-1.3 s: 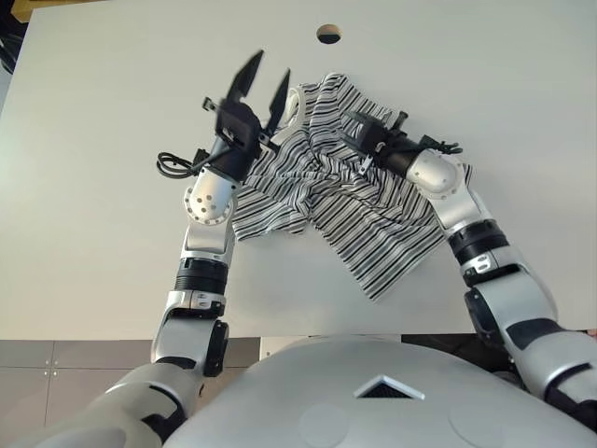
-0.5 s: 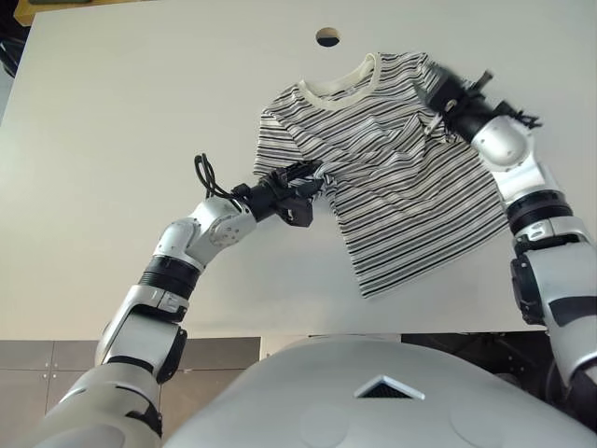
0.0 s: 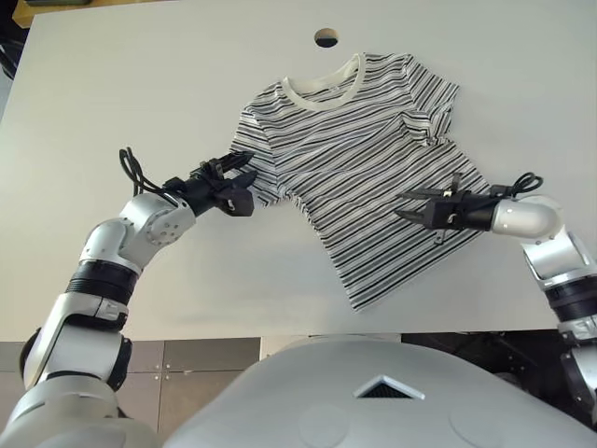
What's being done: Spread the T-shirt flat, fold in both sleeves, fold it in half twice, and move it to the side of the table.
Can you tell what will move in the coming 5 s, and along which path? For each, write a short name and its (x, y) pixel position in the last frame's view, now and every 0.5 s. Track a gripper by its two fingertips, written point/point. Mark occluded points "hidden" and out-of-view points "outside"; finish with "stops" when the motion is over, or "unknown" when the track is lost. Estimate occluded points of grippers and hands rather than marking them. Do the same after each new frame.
black and white striped T-shirt: (363, 172) (365, 182) (367, 192) (369, 202) (373, 204) (377, 205) (380, 207) (383, 208) stops
left gripper: (255, 153)/(257, 172) (249, 165)/(252, 179) (243, 177)/(246, 187) (237, 189)/(240, 194) (259, 169)/(262, 174) (281, 149)/(283, 153) (292, 132)/(298, 135) (296, 116)/(307, 119) (299, 100)/(316, 103) (299, 94)/(319, 96) (297, 94)/(317, 95)
right gripper: (396, 195)/(393, 212) (397, 190)/(393, 208) (398, 186)/(394, 204) (399, 181)/(395, 200) (414, 159)/(407, 178) (428, 138)/(420, 157) (437, 128)/(430, 145) (442, 127)/(438, 138) (447, 126)/(446, 132) (437, 124)/(437, 128) (416, 120)/(416, 126)

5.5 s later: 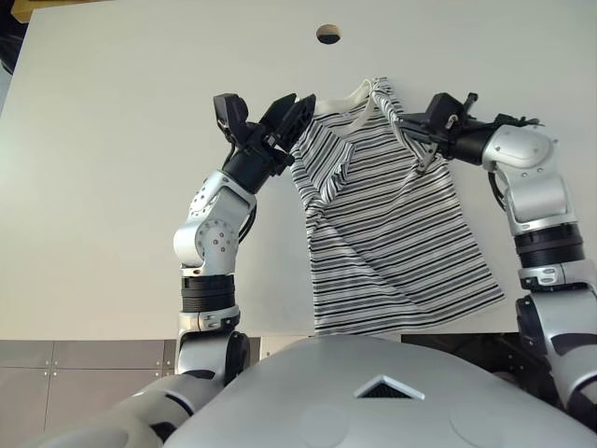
black and white striped T-shirt: (385, 213) (385, 214) (384, 215) (396, 201) (398, 198) (397, 198) (396, 198) (396, 198) (395, 198) (393, 197) (389, 194)
left gripper: (296, 93)/(315, 94) (296, 91)/(315, 91) (296, 88)/(314, 87) (295, 90)/(314, 89) (301, 131)/(311, 141) (309, 181)/(307, 204) (316, 231)/(304, 268) (331, 253)/(317, 282) (332, 265)/(324, 279) (333, 259)/(330, 264) (335, 228)/(333, 234)
right gripper: (396, 117)/(395, 123) (379, 117)/(378, 123) (363, 117)/(362, 122) (400, 102)/(399, 107) (428, 146)/(431, 154) (451, 205)/(458, 218) (475, 265)/(486, 281) (456, 282)/(468, 291) (452, 291)/(460, 296) (455, 275)/(461, 280) (468, 228)/(472, 236)

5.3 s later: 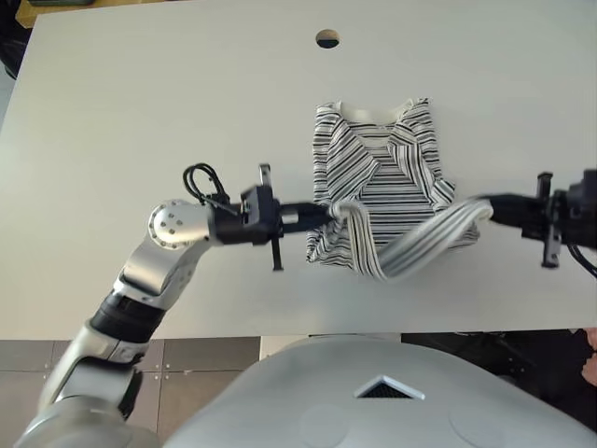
black and white striped T-shirt: (386, 191) (380, 176) (374, 160) (374, 160) (377, 177) (375, 203) (368, 206) (367, 209) (367, 214) (367, 238) (367, 233)
left gripper: (337, 210)/(335, 216) (314, 160)/(312, 167) (291, 111)/(288, 119) (239, 60)/(253, 66) (322, 175)/(322, 189) (302, 162)/(306, 184) (301, 197)/(300, 223) (315, 246)/(305, 267) (327, 262)/(315, 276) (325, 284)/(314, 296) (317, 242)/(310, 257)
right gripper: (476, 201)/(479, 210) (467, 147)/(470, 157) (459, 94)/(462, 105) (468, 47)/(452, 60) (419, 161)/(417, 176) (406, 206)/(406, 227) (445, 201)/(442, 230) (428, 244)/(434, 271) (410, 256)/(425, 270) (414, 264)/(437, 275) (415, 224)/(433, 242)

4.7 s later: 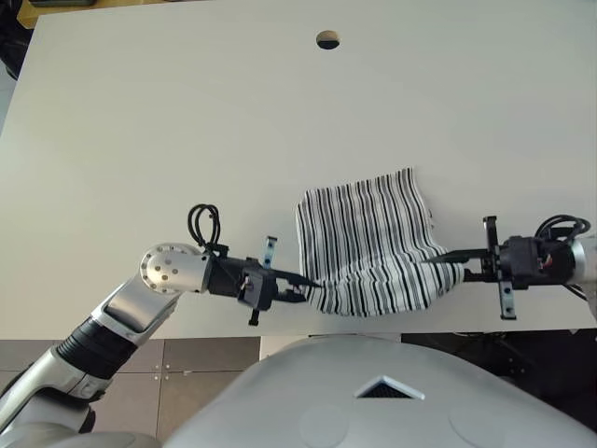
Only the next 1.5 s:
black and white striped T-shirt: (369, 247) (365, 224) (360, 213) (413, 159)
left gripper: (323, 287)/(312, 299) (313, 213)/(309, 229) (282, 152)/(290, 167) (268, 113)/(282, 127)
right gripper: (421, 261)/(446, 275) (411, 199)/(424, 220) (400, 146)/(394, 166) (449, 134)/(441, 146)

